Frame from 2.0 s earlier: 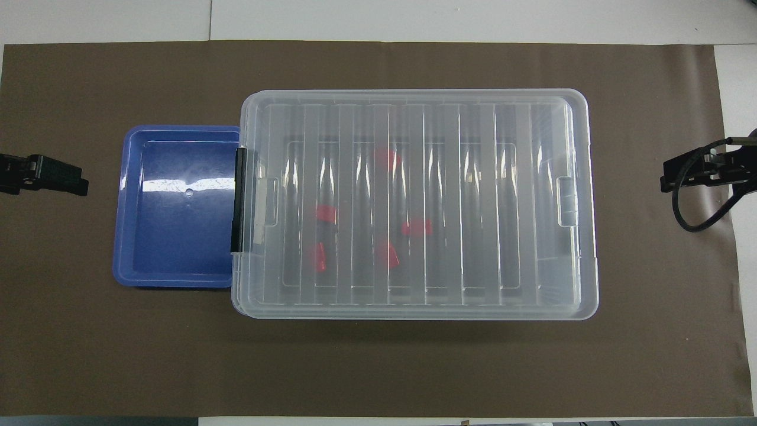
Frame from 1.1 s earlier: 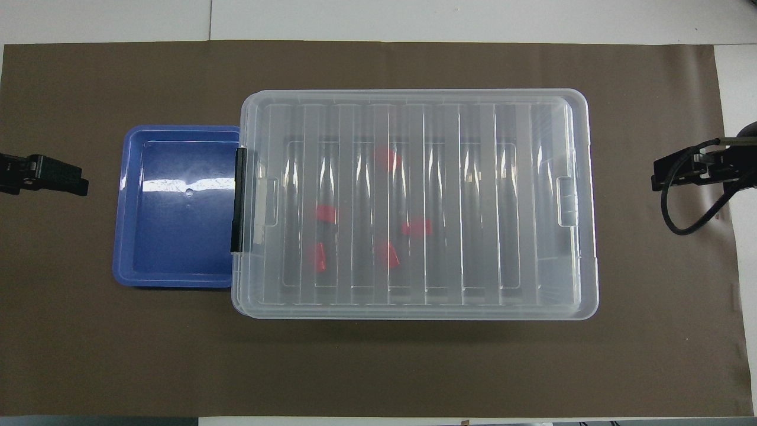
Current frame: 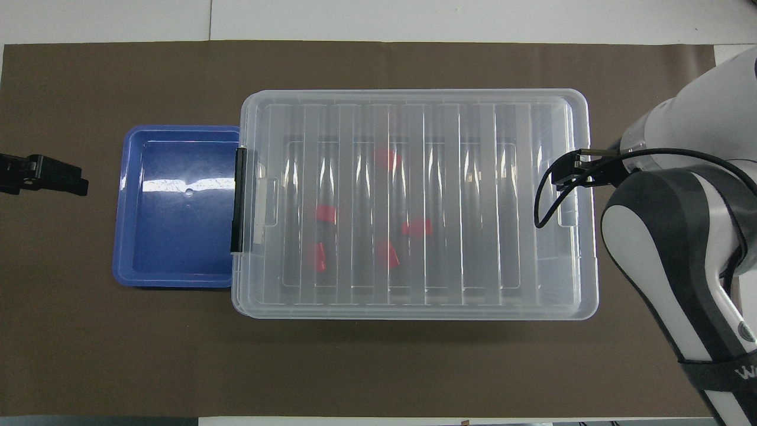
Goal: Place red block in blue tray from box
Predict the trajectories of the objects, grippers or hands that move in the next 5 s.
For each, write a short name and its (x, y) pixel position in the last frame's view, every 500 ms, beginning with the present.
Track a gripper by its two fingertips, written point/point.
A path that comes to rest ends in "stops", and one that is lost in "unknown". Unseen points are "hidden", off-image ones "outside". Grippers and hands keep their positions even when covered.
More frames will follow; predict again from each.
clear plastic box lid: (418, 204) (418, 204) (418, 204) (425, 204) (443, 204) (472, 204) (494, 204) (512, 205) (531, 206) (546, 207) (550, 207)
robot's left gripper: (76, 185)/(11, 185) (76, 185)/(11, 185) (76, 185)/(11, 185) (76, 185)/(11, 185) (76, 186)/(11, 185) (76, 186)/(11, 186) (98, 185)/(33, 182) (195, 193)/(132, 188) (292, 215)/(235, 218) (325, 234)/(275, 240) (339, 243)/(295, 250)
robot's right gripper: (618, 188)/(562, 183) (617, 196)/(564, 191) (622, 201)/(571, 196) (638, 200)/(587, 197) (660, 193)/(609, 193) (690, 191)/(639, 194) (708, 188)/(657, 194) (729, 186)/(678, 194) (750, 186)/(699, 197) outside/(714, 199) outside/(716, 199)

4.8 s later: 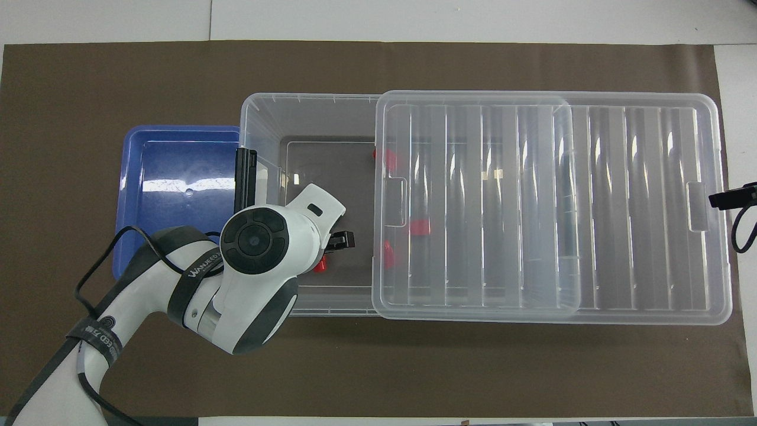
red block: (317, 257) hidden hidden hidden (297, 256) (223, 238) (157, 220) (168, 215) (179, 211) stops
robot's left gripper: (338, 238)/(293, 245) (335, 253)/(292, 260) (332, 254)/(301, 258) (327, 249)/(312, 252) (315, 247)/(297, 251) (226, 236)/(206, 234) (159, 219)/(141, 217) (180, 214)/(164, 212) (183, 210)/(168, 209) (185, 191)/(142, 187) (147, 165)/(95, 160)
robot's right gripper: outside/(716, 199) outside/(720, 194) outside/(709, 190) (711, 178)/(649, 179) (694, 179)/(631, 180) (690, 179)/(627, 178) (739, 177)/(691, 177) outside outside (734, 190)/(734, 190) (719, 187)/(719, 187)

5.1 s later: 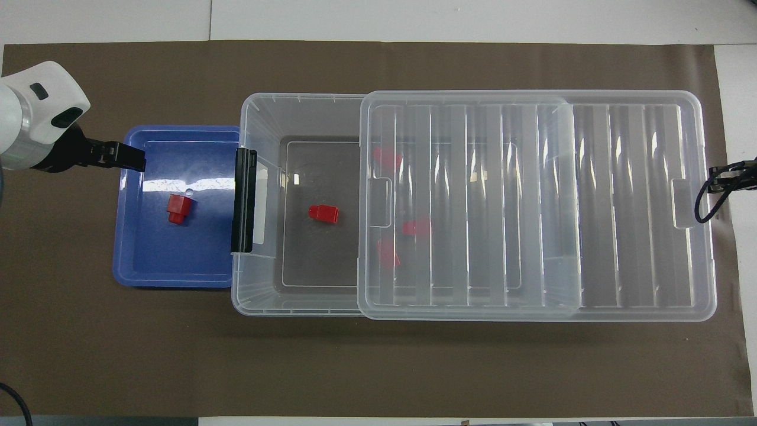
clear plastic box lid: (535, 206) (511, 203) (490, 202) (469, 203) (447, 203) (436, 203) (430, 203) (426, 203) stops
robot's left gripper: (137, 162)/(83, 157) (76, 169)/(13, 168) (66, 183)/outside (67, 193)/(1, 191) stops
robot's right gripper: (713, 186)/(713, 186) (686, 182)/(686, 182) (666, 181)/(665, 181) (643, 180)/(642, 180) (620, 182)/(619, 181) (611, 180)/(610, 179) (603, 180)/(602, 179) (601, 180)/(600, 180) (598, 180)/(598, 180) (597, 181)/(597, 180) (606, 180)/(606, 180)

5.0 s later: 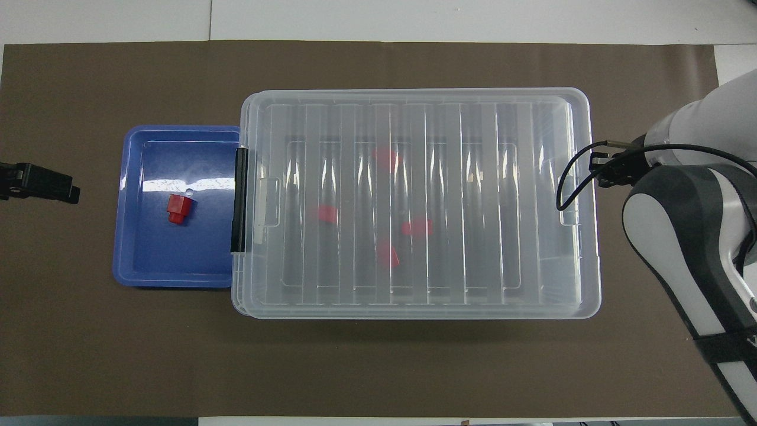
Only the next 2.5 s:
robot's right gripper: (604, 180)/(604, 180) (692, 182)/(649, 177) (745, 188)/(676, 182) (748, 188)/(679, 181) outside/(690, 184) (751, 187)/(683, 183)

